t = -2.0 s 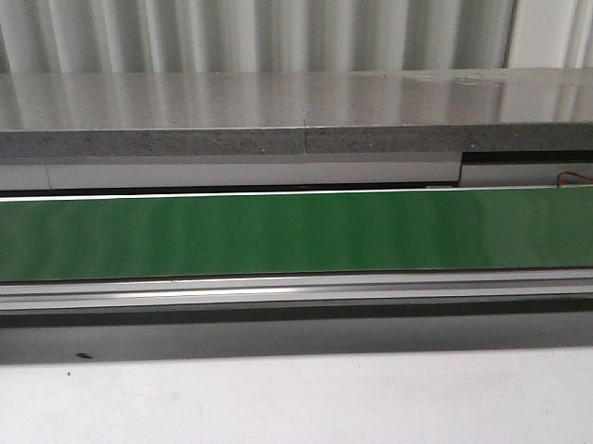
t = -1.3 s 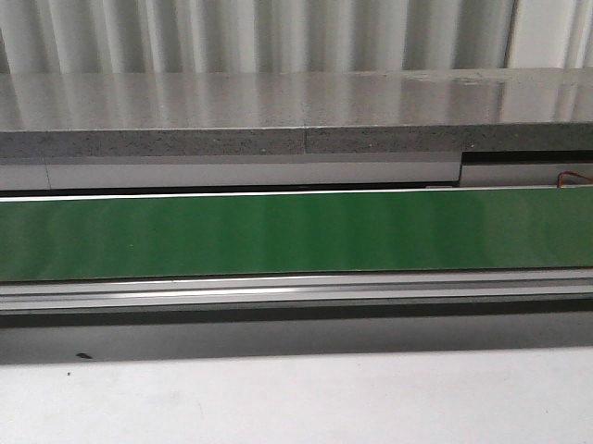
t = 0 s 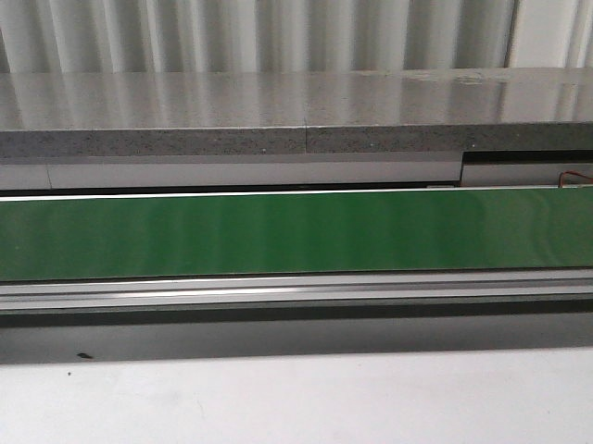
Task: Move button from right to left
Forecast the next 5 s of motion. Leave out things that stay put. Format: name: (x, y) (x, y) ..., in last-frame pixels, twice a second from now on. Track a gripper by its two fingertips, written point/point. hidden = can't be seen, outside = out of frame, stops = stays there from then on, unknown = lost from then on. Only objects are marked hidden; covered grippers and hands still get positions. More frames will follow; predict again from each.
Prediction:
yellow-capped push button with blue base: hidden hidden hidden hidden hidden hidden hidden (591, 192) (580, 201) (552, 207) (514, 208)

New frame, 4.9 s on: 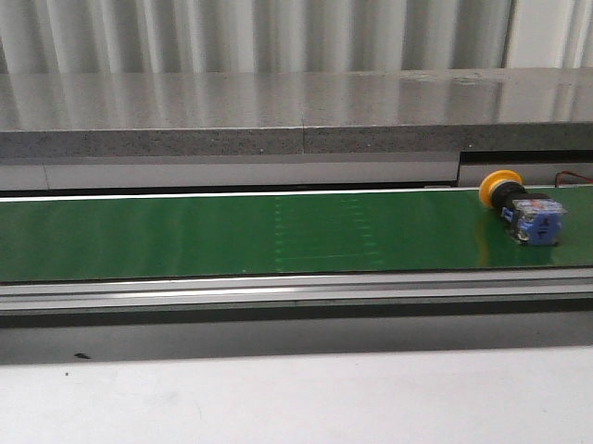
yellow-capped push button with blue base: (523, 208) (480, 209) (439, 211) (400, 212) (359, 213) (316, 213) (274, 214) (233, 216) (201, 210) (177, 182) hidden
robot's left gripper: outside outside outside outside outside outside/(76, 150) (185, 199)/(259, 172) (187, 271)/(263, 262) (190, 271)/(230, 269) (129, 211)/(168, 207) outside

